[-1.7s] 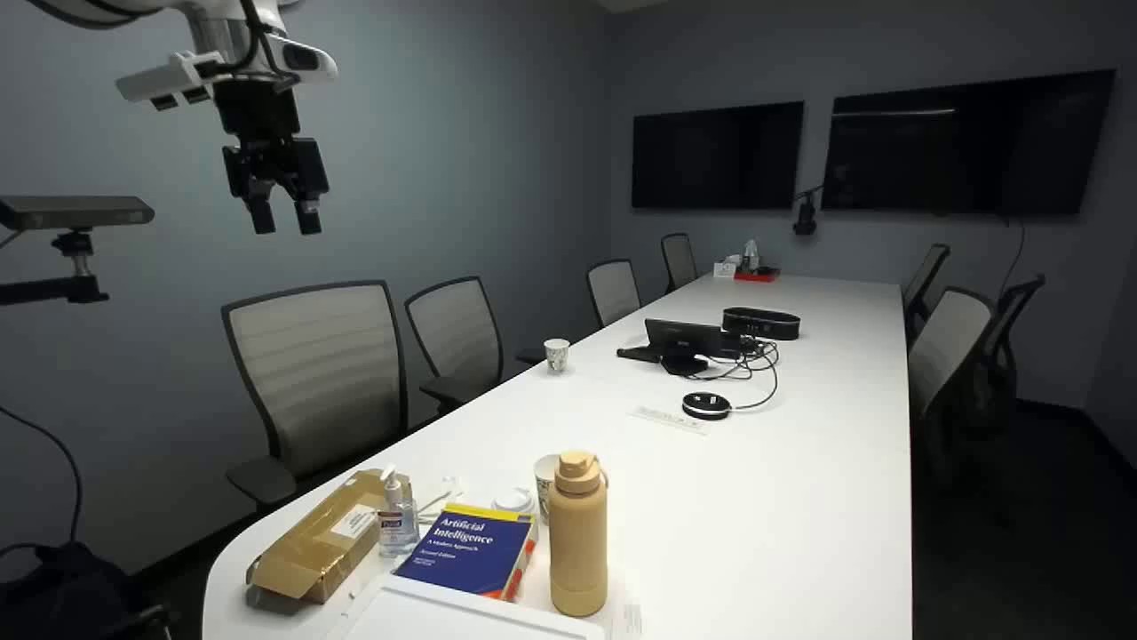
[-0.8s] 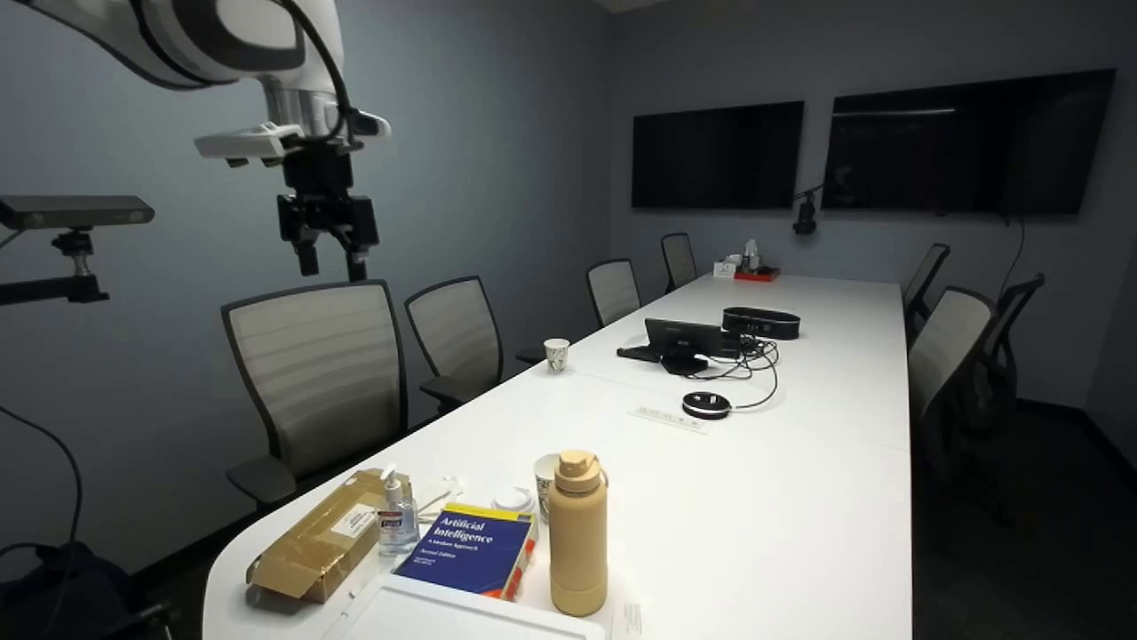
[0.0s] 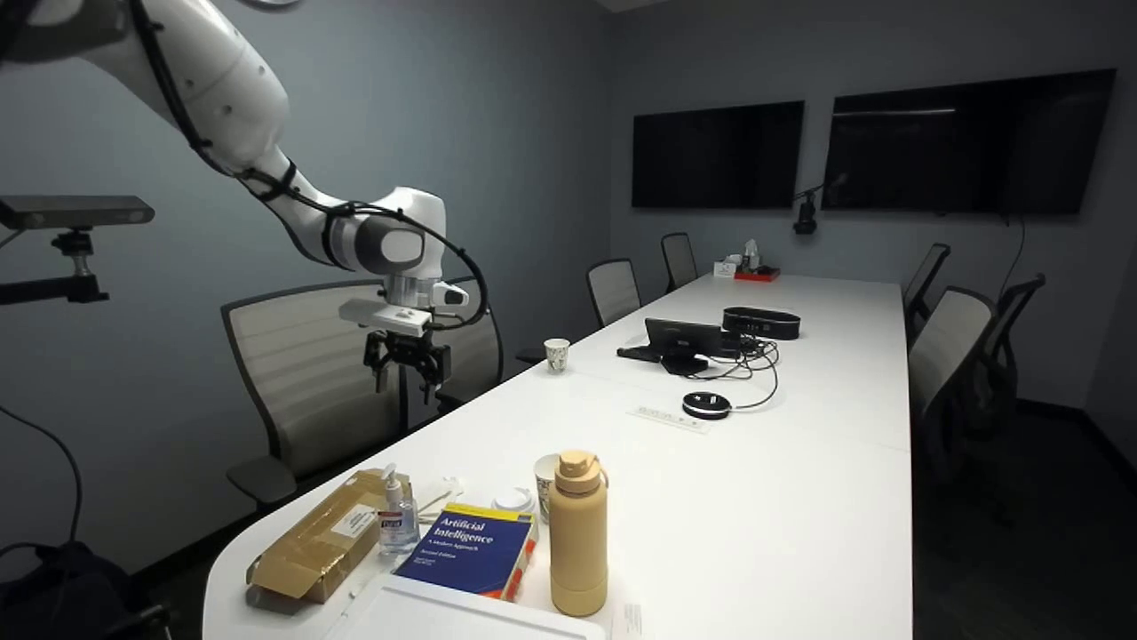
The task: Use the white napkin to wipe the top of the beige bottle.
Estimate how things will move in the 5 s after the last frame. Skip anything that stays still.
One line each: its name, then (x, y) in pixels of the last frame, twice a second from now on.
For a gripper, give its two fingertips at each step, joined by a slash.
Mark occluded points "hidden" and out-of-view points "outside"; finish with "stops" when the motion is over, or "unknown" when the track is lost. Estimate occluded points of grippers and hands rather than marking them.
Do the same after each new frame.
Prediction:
brown cardboard box: (327, 535) (327, 535) (327, 535) (327, 535) (327, 535) (327, 535) (335, 533) (339, 522) (343, 513) stops
gripper: (428, 402)/(383, 391) (440, 429)/(400, 418) (431, 434)/(391, 418) (436, 448)/(396, 433) (442, 475)/(403, 462) (444, 495)/(405, 484) (447, 495)/(409, 484) (455, 492)/(418, 481) (460, 493)/(423, 481) (466, 495)/(430, 481) (461, 504)/(425, 489)

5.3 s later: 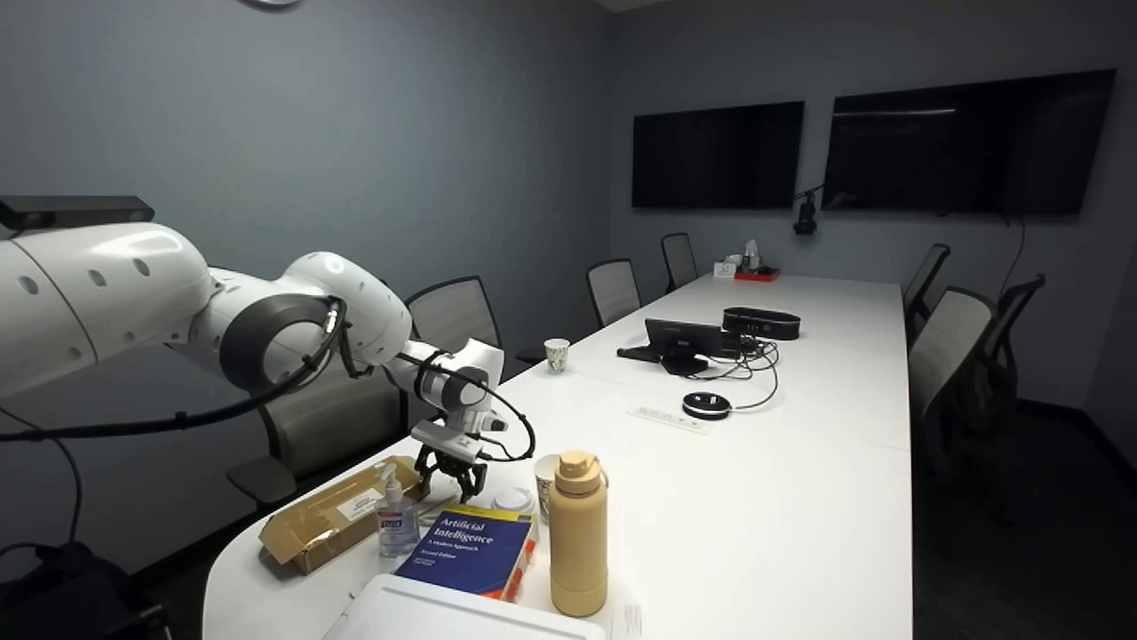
white napkin: (437, 503) (437, 503) (437, 505) (442, 472) (447, 438) (460, 420) (478, 412) (480, 422) (486, 426) (527, 433) (545, 433)
gripper: (460, 507)/(425, 492) (451, 509)/(435, 502) (441, 506)/(440, 505) (441, 489)/(440, 488) (450, 434)/(449, 434) (476, 404)/(476, 404) (485, 406)/(484, 406) (484, 420)/(484, 420) (487, 424)/(486, 424) (534, 431)/(534, 431) (550, 429)/(550, 429)

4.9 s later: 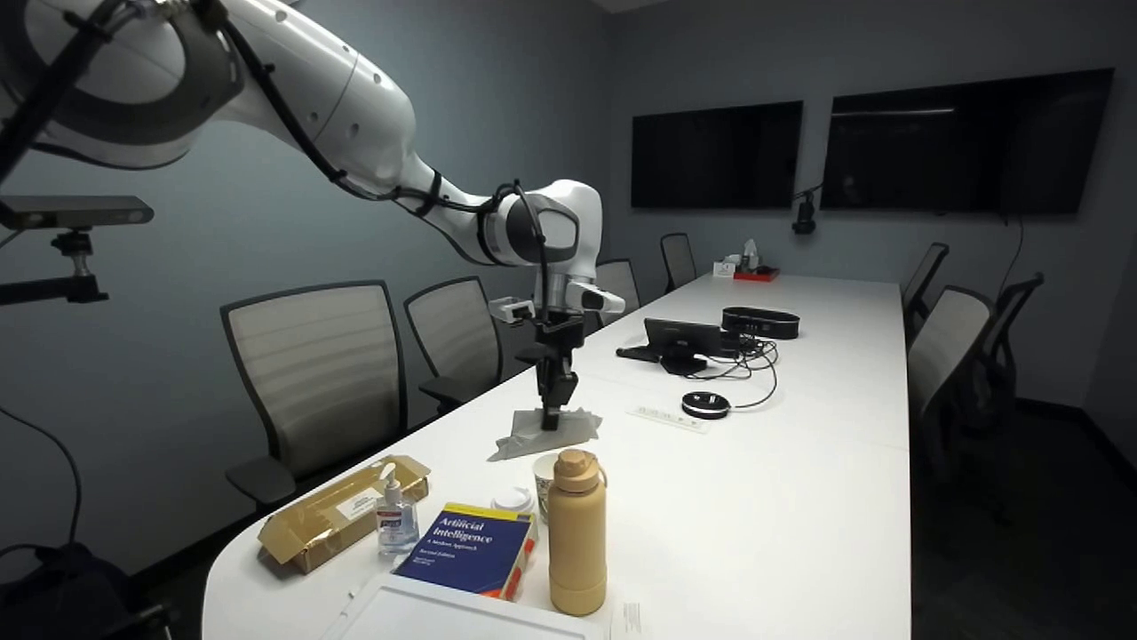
white napkin: (545, 432) (545, 435) (558, 455) (573, 457) (595, 443) (590, 442) (583, 441) (570, 437) stops
gripper: (550, 430)/(550, 429) (550, 437)/(550, 437) (561, 461)/(561, 461) (576, 467)/(576, 466) (599, 449)/(599, 448) (593, 449)/(593, 449) (582, 448)/(582, 448) (571, 443)/(571, 443) (550, 451)/(550, 451) (561, 444)/(561, 443) (576, 439)/(576, 439)

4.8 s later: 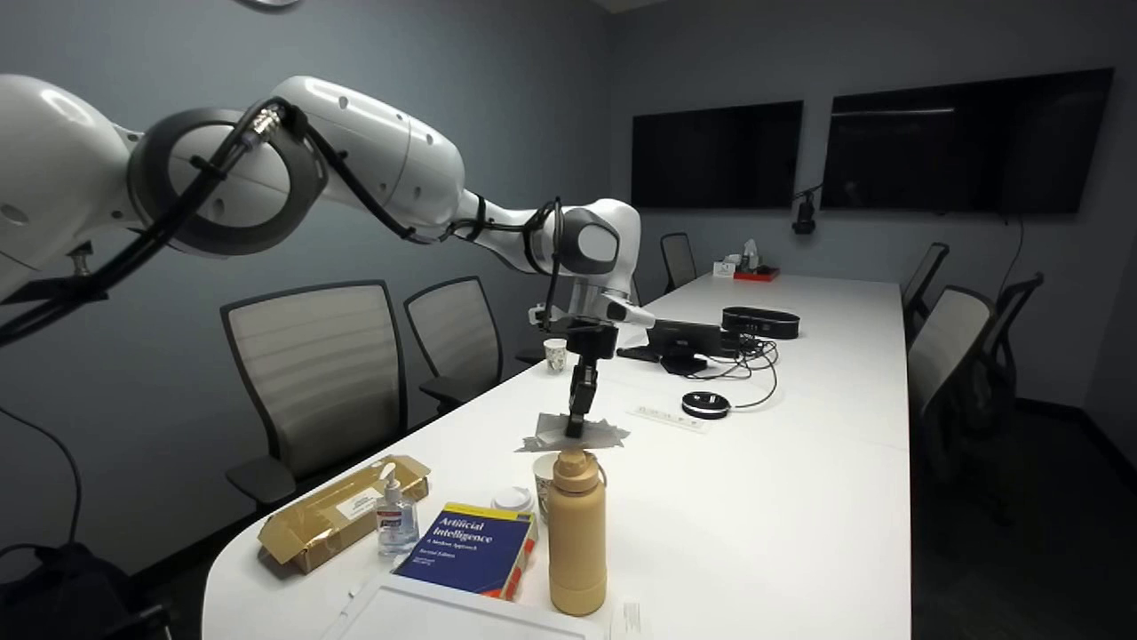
white napkin: (574, 432) (582, 438) (590, 444) (596, 449) (586, 443) (589, 444) (599, 446) (617, 454) (618, 465) (605, 468) (590, 471)
gripper: (573, 437)/(573, 437) (580, 442)/(580, 442) (586, 453)/(586, 452) (596, 459)/(596, 458) (584, 451)/(584, 450) (580, 449)/(580, 448) (600, 453)/(600, 452) (615, 460)/(616, 459) (619, 472)/(619, 471) (602, 477)/(602, 476) (587, 476)/(587, 475)

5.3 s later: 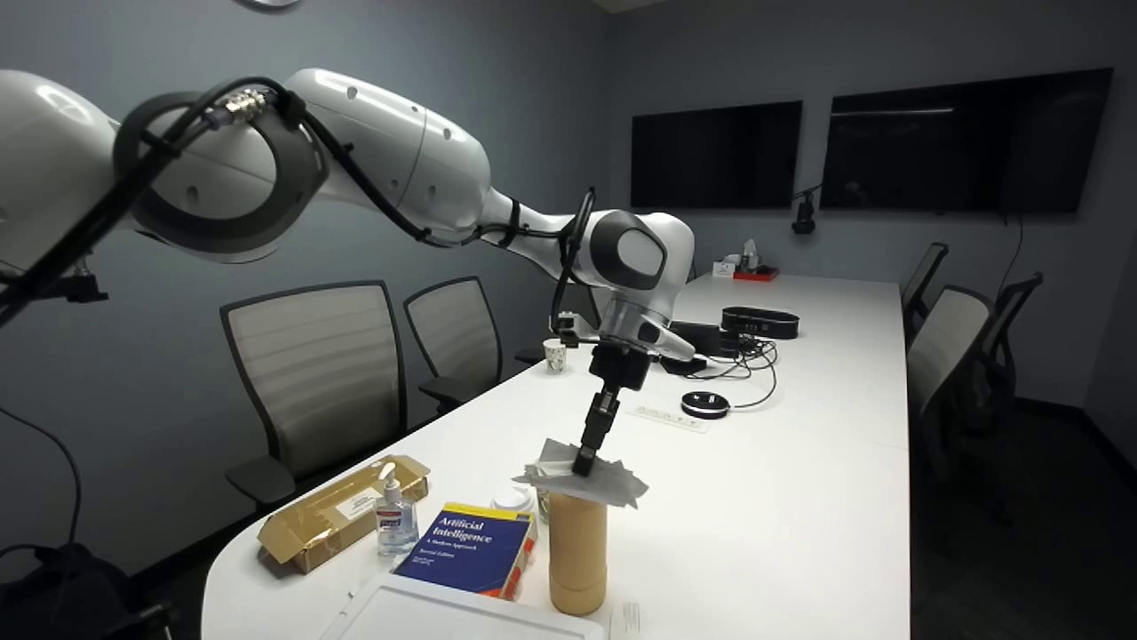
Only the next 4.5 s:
white napkin: (579, 475) (579, 467) (579, 459) (583, 444) (582, 414) (541, 384) (481, 398) (466, 434) (458, 473) (451, 505)
gripper: (581, 475)/(581, 475) (580, 466)/(580, 465) (583, 454)/(583, 454) (590, 442)/(590, 442) (584, 412)/(584, 411) (548, 383)/(548, 383) (487, 393)/(486, 393) (462, 439)/(461, 439) (458, 480)/(455, 478) (467, 469)/(448, 454)

